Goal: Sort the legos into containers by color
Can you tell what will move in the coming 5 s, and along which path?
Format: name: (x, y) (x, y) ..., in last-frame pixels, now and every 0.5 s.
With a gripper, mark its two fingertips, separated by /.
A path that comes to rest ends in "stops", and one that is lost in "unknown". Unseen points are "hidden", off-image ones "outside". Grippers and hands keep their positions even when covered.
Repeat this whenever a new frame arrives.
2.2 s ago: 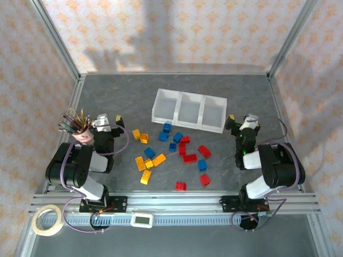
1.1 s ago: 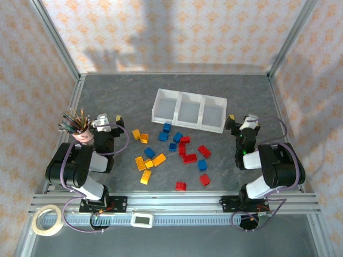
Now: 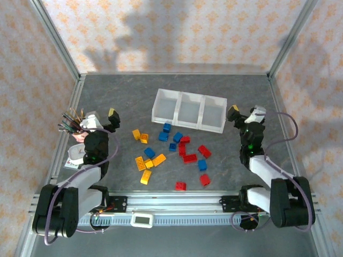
blue lego brick: (177, 137) (177, 137) (177, 137) (177, 137) hidden hidden hidden hidden hidden (168, 105) (168, 104)
robot's left gripper: (91, 114)/(110, 109) (97, 119)/(111, 110) (120, 128)/(133, 120) (143, 133)/(158, 128) (139, 134)/(154, 128) (137, 134)/(152, 128) (137, 134)/(153, 128) (136, 133)/(153, 127) (128, 126)/(144, 118) (127, 121)/(144, 114) (135, 122)/(152, 116)
robot's right gripper: (236, 106)/(254, 112) (233, 107)/(247, 118) (217, 116)/(232, 124) (195, 130)/(213, 133) (176, 136)/(192, 132) (172, 137)/(184, 132) (174, 138)/(182, 134) (173, 135)/(180, 131) (162, 107)/(169, 105) (160, 99)/(172, 96) (169, 105)/(185, 102)

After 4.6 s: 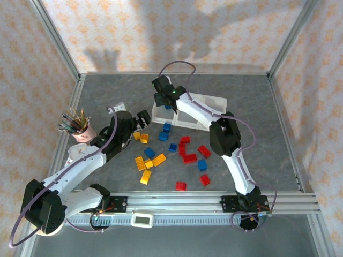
blue lego brick: (163, 137) (163, 137) (163, 137) hidden hidden hidden hidden (169, 109) stops
robot's left gripper: (128, 121)/(145, 114) (138, 124)/(155, 118) (152, 129)/(167, 128) (157, 134)/(170, 135) (160, 135)/(167, 136) (159, 131)/(166, 132) (161, 109)/(168, 108) (159, 105)/(169, 104) (156, 107)/(167, 105) (157, 126)/(169, 126) (158, 128)/(170, 128)
robot's right gripper: (160, 99)/(172, 96) (172, 108)/(188, 106) (180, 129)/(198, 128) (180, 130)/(198, 130) (180, 129)/(198, 129) (181, 123)/(199, 124) (190, 112)/(207, 116) (187, 111)/(203, 115) (185, 113)/(201, 116) (187, 131)/(202, 134) (186, 130)/(202, 132)

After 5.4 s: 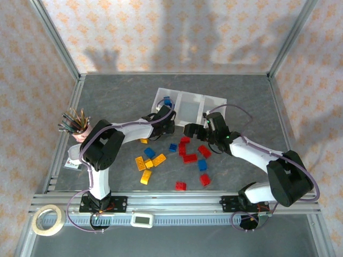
robot's left gripper: (162, 125)/(170, 125) (164, 126)/(169, 126) (160, 115)/(165, 115) (160, 102)/(165, 101) (157, 101)/(166, 99) (159, 127)/(170, 126) (164, 144)/(176, 144) (165, 146)/(176, 147) (167, 146)/(173, 147) (167, 140)/(172, 140) (161, 104)/(166, 103)
robot's right gripper: (186, 129)/(202, 132) (186, 128)/(201, 131) (184, 118)/(199, 121) (184, 114)/(200, 118) (184, 113)/(200, 116) (186, 130)/(201, 133) (190, 138)/(205, 142) (190, 138)/(206, 141) (190, 138)/(206, 141) (188, 130)/(203, 134) (189, 118)/(205, 123)

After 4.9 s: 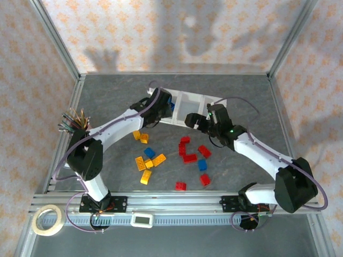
blue lego brick: (150, 153) (150, 153) (150, 153) (150, 153) (150, 153) (150, 153) (153, 154) (155, 155) (156, 152) (160, 132) (163, 105)
robot's left gripper: (162, 110)/(167, 109) (161, 103)/(168, 102) (155, 100)/(166, 98) (138, 124)/(150, 120) (131, 147)/(144, 143) (139, 152)/(152, 149) (148, 148)/(158, 146) (149, 149)/(157, 148) (151, 149)/(157, 148) (158, 121)/(163, 120) (159, 94)/(165, 93)
robot's right gripper: (188, 119)/(204, 125) (189, 116)/(205, 121) (185, 113)/(202, 116) (175, 130)/(191, 130) (171, 146)/(186, 144) (172, 144)/(188, 142) (172, 144)/(189, 142) (176, 140)/(192, 140) (178, 135)/(194, 136) (184, 121)/(200, 122) (188, 113)/(204, 116)

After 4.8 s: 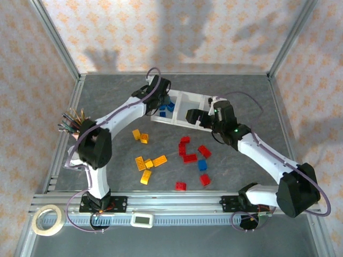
blue lego brick: (163, 105) hidden hidden hidden (161, 98) (161, 98) (161, 98) (161, 98) (161, 98) (161, 98) hidden
blue lego brick: (202, 165) (202, 165) (202, 165) (202, 165) (202, 165) (203, 166) (204, 166) (204, 164) (203, 162) hidden (167, 113)
robot's left gripper: (157, 97)/(162, 96) (158, 96)/(167, 95) (156, 95)/(166, 94) (171, 126)/(182, 125) (189, 156)/(201, 156) (196, 164)/(208, 165) (202, 161)/(211, 162) (203, 161)/(209, 161) (195, 140)/(200, 140) (164, 108)/(169, 107) (163, 102)/(170, 101)
robot's right gripper: (189, 114)/(204, 117) (188, 112)/(204, 114) (190, 110)/(207, 113) (200, 120)/(217, 125) (211, 140)/(228, 149) (218, 142)/(233, 153) (217, 141)/(231, 152) (217, 141)/(231, 152) (214, 136)/(227, 146) (200, 132)/(214, 140) (196, 128)/(210, 134)

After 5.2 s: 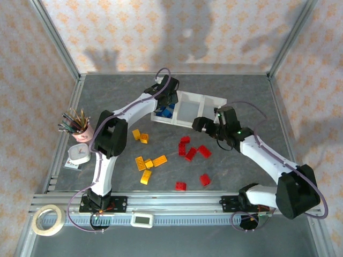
long red lego brick: (204, 152) (204, 152) (204, 152) (203, 155) (204, 159) hidden hidden (185, 110) stops
robot's left gripper: (162, 98)/(172, 97) (155, 100)/(166, 98) (161, 128)/(173, 126) (158, 132)/(171, 128) (156, 133)/(170, 129) (154, 132)/(170, 128) (146, 121)/(163, 116) (144, 118)/(161, 113) (146, 120)/(163, 115) (147, 135)/(164, 133) (144, 138)/(160, 134)
robot's right gripper: (195, 124)/(210, 130) (195, 130)/(213, 134) (200, 145)/(215, 148) (198, 150)/(208, 151) (198, 155)/(208, 155) (201, 150)/(206, 150) (188, 113)/(193, 113) (184, 100)/(193, 101) (188, 114)/(201, 115) (187, 142)/(203, 143) (181, 155)/(198, 154)

